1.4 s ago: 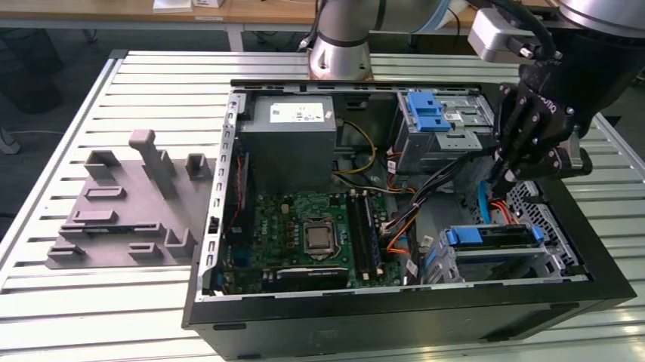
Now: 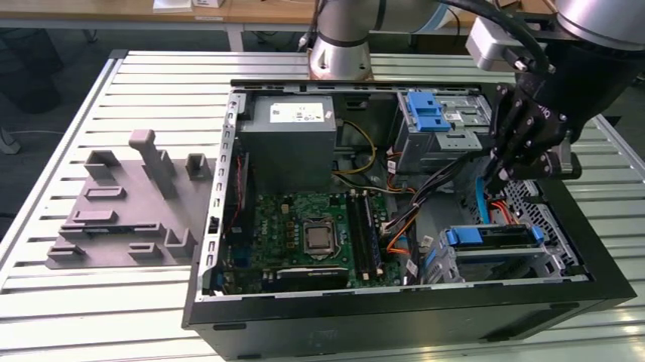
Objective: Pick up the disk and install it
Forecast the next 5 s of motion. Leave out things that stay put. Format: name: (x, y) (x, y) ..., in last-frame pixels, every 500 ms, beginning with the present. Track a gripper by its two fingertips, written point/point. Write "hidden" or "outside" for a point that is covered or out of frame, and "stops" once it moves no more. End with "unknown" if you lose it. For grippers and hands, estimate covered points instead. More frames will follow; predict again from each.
black robot gripper: (486, 187)/(490, 193) (486, 189)/(490, 195) (485, 191)/(489, 197) (484, 192)/(488, 198) (483, 192)/(487, 198) (483, 197)/(487, 203) (484, 201)/(488, 207) (484, 203)/(489, 209) (484, 206)/(489, 212) (485, 208)/(490, 214) (487, 212)/(491, 218)

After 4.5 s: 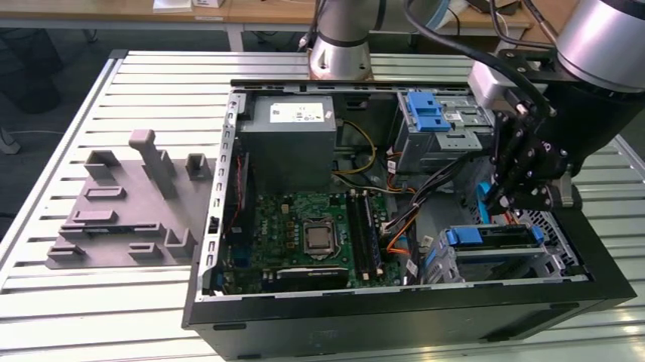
black robot gripper: (485, 208)/(490, 214) (487, 212)/(491, 218) (488, 217)/(492, 223) (488, 220)/(492, 226) (488, 222)/(492, 228) stops

